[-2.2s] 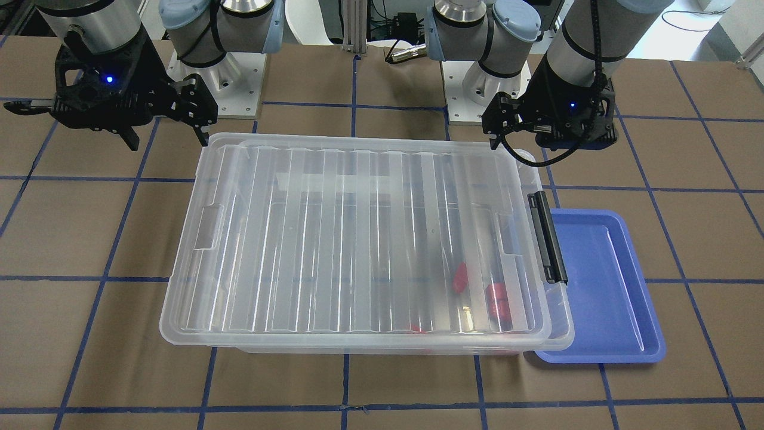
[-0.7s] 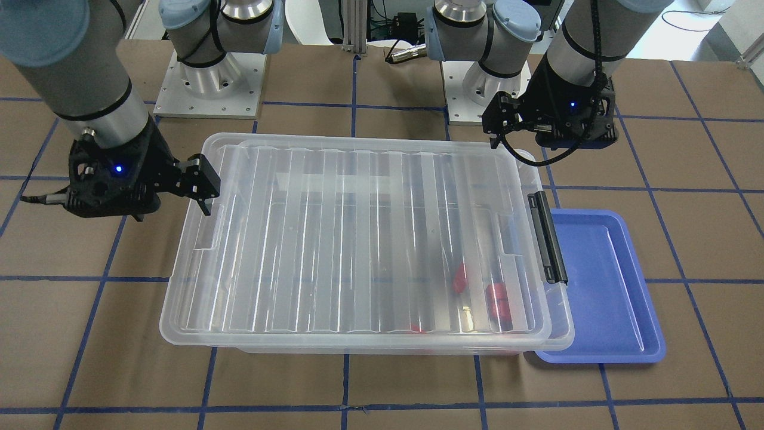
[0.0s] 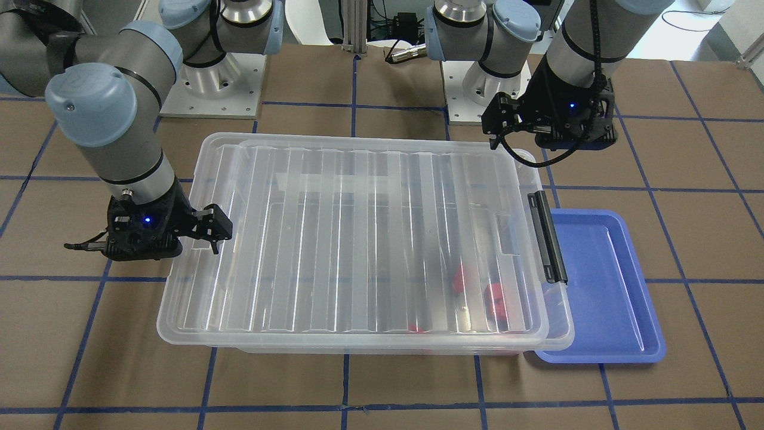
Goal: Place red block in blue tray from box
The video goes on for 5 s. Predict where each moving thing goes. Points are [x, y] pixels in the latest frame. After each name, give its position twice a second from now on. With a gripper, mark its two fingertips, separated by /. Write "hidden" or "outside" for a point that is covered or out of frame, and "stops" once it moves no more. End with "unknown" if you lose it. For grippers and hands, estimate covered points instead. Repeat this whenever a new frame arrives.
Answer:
clear plastic box lid: [355, 237] [349, 236] [336, 235] [312, 234] [282, 233] [258, 231] [241, 229] stops
robot's left gripper: [551, 144]/[497, 142] [551, 145]/[497, 143] [557, 148]/[504, 147] [564, 148]/[510, 148] [563, 153]/[510, 153] [564, 165]/[510, 163] [556, 189]/[505, 183] [523, 211]/[485, 204] [508, 233]/[473, 222] [501, 250]/[469, 238] [493, 264]/[463, 250]
robot's right gripper: [216, 250]/[161, 255] [202, 251]/[146, 256] [181, 251]/[124, 258] [144, 251]/[85, 261] [113, 248]/[53, 259] [84, 244]/[23, 254] [67, 241]/[5, 249] [61, 229]/outside [43, 167]/outside [70, 127]/outside [170, 162]/[106, 159]

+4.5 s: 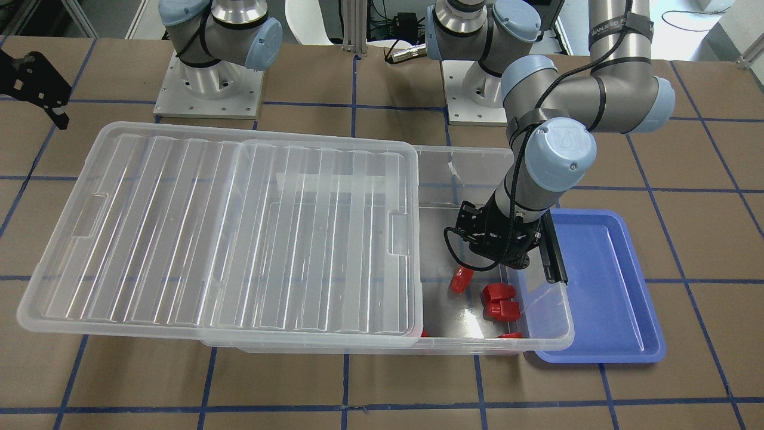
red block: [462, 277] [462, 277] [462, 277] [464, 278] [467, 278] [467, 278] [487, 265] [508, 252] [548, 259] [594, 272] [608, 283]
robot's left gripper: [502, 249]/[469, 236] [494, 263]/[463, 249] [487, 272]/[458, 258] [486, 278]/[457, 264] [482, 281]/[456, 269] [475, 279]/[460, 272] [483, 270]/[467, 265] [510, 245]/[491, 243] [606, 232]/[587, 233] [637, 253]/[620, 254] [610, 276]/[595, 278]
robot's right gripper: [65, 127]/outside [163, 159]/[98, 156] [205, 183]/[139, 181] [198, 180]/[130, 177] [196, 179]/[128, 176] [195, 179]/[127, 177] [194, 179]/[126, 176] [187, 179]/[118, 177] [126, 162]/[55, 163] [39, 139]/outside outside

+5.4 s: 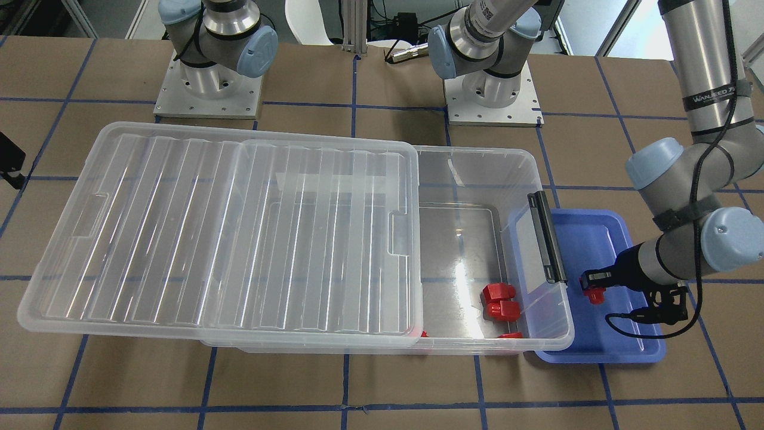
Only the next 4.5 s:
clear plastic box lid: [241, 229] [241, 229] [255, 230] [297, 234] [339, 236] [350, 237] [354, 237] stops
robot's left gripper: [599, 286]/[585, 287] [604, 291]/[578, 292] [625, 277]/[584, 278] [649, 225]/[600, 227] [610, 176]/[552, 171] [580, 165]/[524, 160] [569, 160]/[513, 155] stops
robot's right gripper: [29, 199]/outside [54, 209]/outside [70, 212]/[14, 212] [114, 220]/[59, 219] [162, 229]/[106, 227] [183, 231]/[128, 230] [175, 230]/[117, 229] [164, 179]/[100, 178] [175, 138]/[110, 138] [198, 135]/[133, 137]

